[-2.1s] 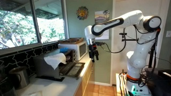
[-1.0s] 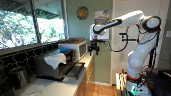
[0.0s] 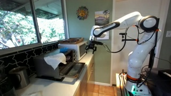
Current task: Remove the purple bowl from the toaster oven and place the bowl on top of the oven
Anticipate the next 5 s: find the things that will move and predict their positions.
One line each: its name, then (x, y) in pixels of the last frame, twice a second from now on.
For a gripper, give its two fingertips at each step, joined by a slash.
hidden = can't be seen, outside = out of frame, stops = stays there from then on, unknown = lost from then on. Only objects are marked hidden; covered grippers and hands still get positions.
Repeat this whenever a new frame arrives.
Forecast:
gripper: (93, 54)/(87, 53) (91, 54)/(85, 53) (84, 57)/(79, 53) (83, 57)/(78, 53) (81, 58)/(76, 54) (78, 59)/(74, 55) (77, 60)/(73, 56) (74, 60)/(71, 57) (72, 60)/(71, 59) (73, 59)/(73, 59) (75, 57)/(75, 57)

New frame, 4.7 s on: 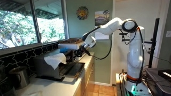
gripper: (74, 58)/(74, 58) (77, 58)/(76, 57) (78, 58)/(76, 56) (78, 58)/(76, 56) (79, 57)/(76, 55) (80, 58)/(76, 54) (80, 58)/(75, 54) (79, 58)/(75, 54) (79, 58)/(75, 54) (81, 60)/(75, 56) (79, 58)/(74, 54)

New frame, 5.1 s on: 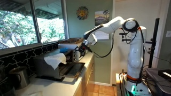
purple bowl: (67, 58) (67, 58) (67, 58) (67, 58) (67, 58) (69, 58) (71, 58) (73, 59) (76, 56) (79, 52) (80, 52)
gripper: (79, 58)/(74, 54) (78, 59)/(73, 55) (76, 60)/(71, 56) (75, 61)/(70, 57) (73, 61)/(70, 58) (72, 60)/(71, 60) (71, 60)/(71, 59) (76, 61)/(76, 61) (83, 56)/(83, 56) (84, 53)/(84, 53) (84, 54)/(84, 54)

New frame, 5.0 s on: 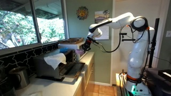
purple bowl: (80, 52) (78, 49) (76, 46) (72, 44) (67, 44) (64, 45) (60, 48) (58, 50) (58, 51) (58, 52) (58, 52)
gripper: (84, 54)/(84, 54) (84, 54)/(84, 54) (82, 51)/(82, 51) (76, 46)/(76, 46) (71, 47)/(70, 47) (68, 48)/(68, 48) (65, 51)/(65, 51) (63, 52)/(62, 52) (63, 52)/(63, 52) (64, 54)/(63, 53) (65, 51)/(60, 50)

